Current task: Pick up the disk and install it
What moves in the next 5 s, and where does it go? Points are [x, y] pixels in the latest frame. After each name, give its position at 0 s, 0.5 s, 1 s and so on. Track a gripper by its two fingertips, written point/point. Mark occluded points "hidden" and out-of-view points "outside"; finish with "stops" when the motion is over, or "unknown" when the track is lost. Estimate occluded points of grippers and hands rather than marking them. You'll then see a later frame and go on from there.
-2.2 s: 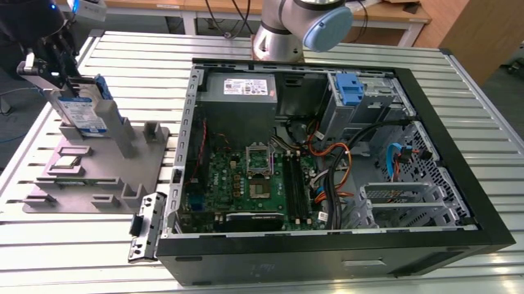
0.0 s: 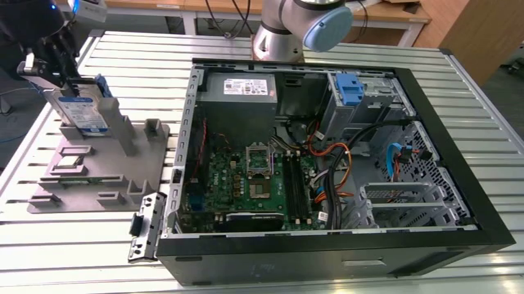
hard disk in blue caddy: [86, 109] [86, 109] [86, 109] [86, 109] [85, 107] [83, 105] [80, 100] stops
black robot gripper: [70, 96]/[73, 90] [70, 96]/[73, 90] [70, 96]/[73, 90] [70, 96]/[73, 90] [68, 95]/[71, 88] [66, 91]/[69, 84] [62, 86]/[65, 79] stops

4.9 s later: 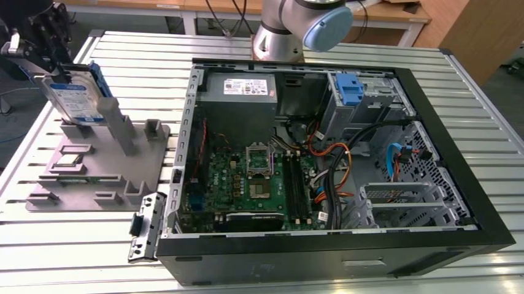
hard disk in blue caddy: [79, 98] [77, 94] [74, 89] [72, 85] [69, 81] [67, 77] [66, 75] stops
black robot gripper: [61, 83]/[64, 77] [58, 79]/[62, 72] [55, 74]/[59, 67] [53, 68]/[56, 62] [50, 63]/[53, 57] [46, 59]/[50, 52] [45, 57]/[48, 51] [44, 56]/[48, 49] stops

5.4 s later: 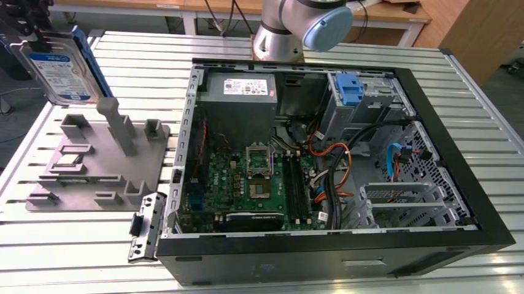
hard disk in blue caddy: [64, 71] [63, 69] [62, 67] [60, 63] [58, 61] [57, 59] [55, 56] [53, 52] [51, 48] [49, 43] [45, 37]
black robot gripper: [42, 52]/[45, 46] [41, 50]/[44, 44] [39, 47]/[42, 41] [36, 43]/[39, 36] [33, 39]/[36, 33] [32, 38]/[35, 31] [29, 33]/[33, 27] [27, 29]/[30, 23] [24, 25]/[27, 18] [20, 18]/[23, 12] [15, 11]/[18, 4]

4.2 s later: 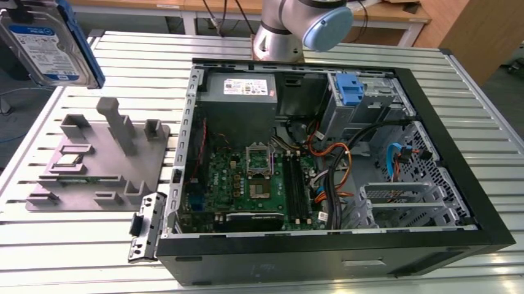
hard disk in blue caddy: [51, 47] [47, 40] [44, 34] [40, 27] [36, 20] [35, 19] [34, 17] stops
black robot gripper: [23, 23]/[26, 16] [18, 15]/[21, 9] [15, 11]/[18, 4] outside outside outside outside outside outside outside outside

